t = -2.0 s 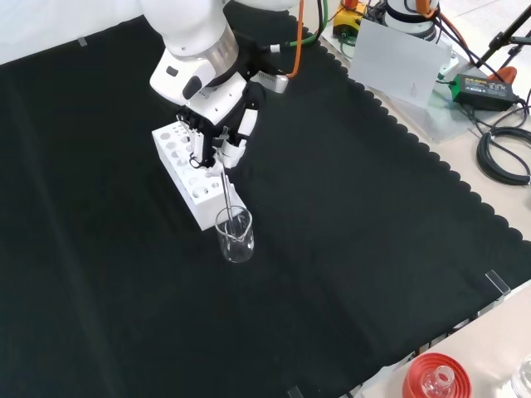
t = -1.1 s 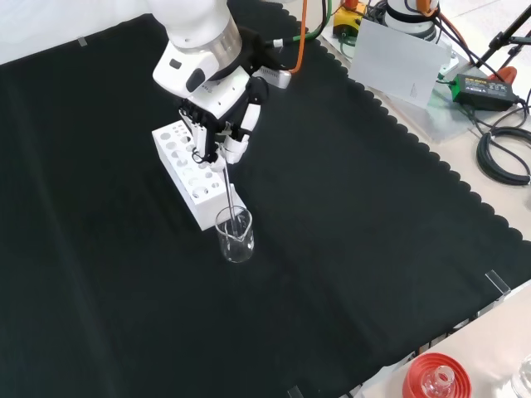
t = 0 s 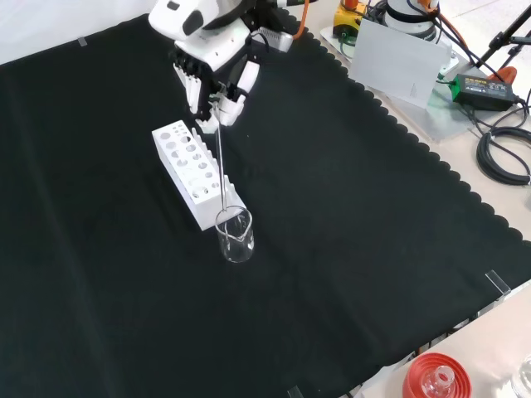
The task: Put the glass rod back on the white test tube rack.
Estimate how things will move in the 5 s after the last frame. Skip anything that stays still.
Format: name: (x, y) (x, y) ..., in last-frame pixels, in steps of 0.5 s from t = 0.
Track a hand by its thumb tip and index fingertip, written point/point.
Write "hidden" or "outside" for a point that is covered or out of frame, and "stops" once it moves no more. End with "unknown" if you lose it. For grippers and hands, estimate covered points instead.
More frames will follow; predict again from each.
glass rod: (221, 158) (206, 135) (193, 124) (181, 109) (175, 101) (174, 98) (179, 99) (187, 102) (190, 101) (192, 100) (196, 103)
white and black robot hand: (209, 130)/(222, 123) (195, 104)/(208, 98) (182, 93)/(196, 87) (168, 78)/(183, 72) (162, 70)/(176, 64) (160, 66)/(174, 61) (166, 67)/(179, 63) (173, 70)/(187, 65) (177, 69)/(190, 65) (180, 69)/(193, 65) (184, 72)/(197, 67)

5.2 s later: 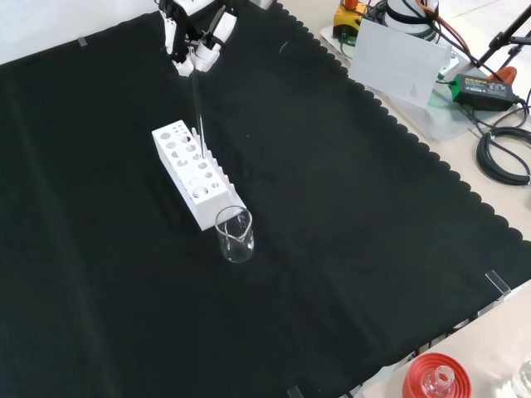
glass rod: (197, 104) (199, 109) (197, 110) (194, 111) (192, 113) (192, 117) (193, 121) (196, 126) (198, 132) (199, 143) (200, 150)
white and black robot hand: (186, 74)/(199, 68) (187, 79)/(200, 73) (184, 79)/(197, 74) (181, 80)/(194, 74) (180, 83)/(192, 78) (179, 87)/(192, 81) (180, 91)/(193, 85) (183, 97)/(196, 91) (187, 103)/(199, 96) (189, 117)/(201, 110) (190, 124)/(202, 118)

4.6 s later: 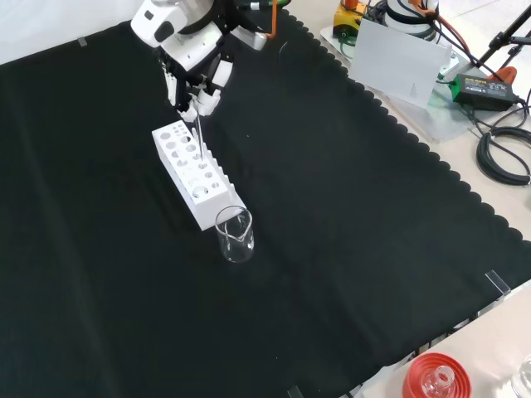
white and black robot hand: (190, 119)/(202, 113) (190, 126)/(202, 119) (188, 129)/(200, 122) (185, 129)/(196, 123) (182, 130)/(193, 124) (180, 130)/(192, 124) (178, 129)/(191, 123) (177, 128)/(190, 123) (168, 128)/(193, 122) (146, 129)/(197, 122) (137, 126)/(197, 120)

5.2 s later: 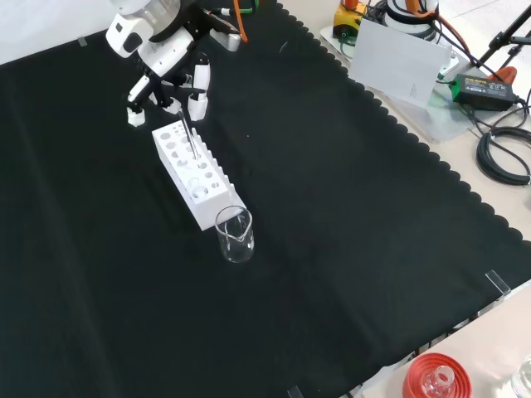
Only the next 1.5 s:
white and black robot hand: (136, 124)/(196, 119) (135, 120)/(194, 114) (134, 109)/(192, 104) (134, 107)/(192, 102)

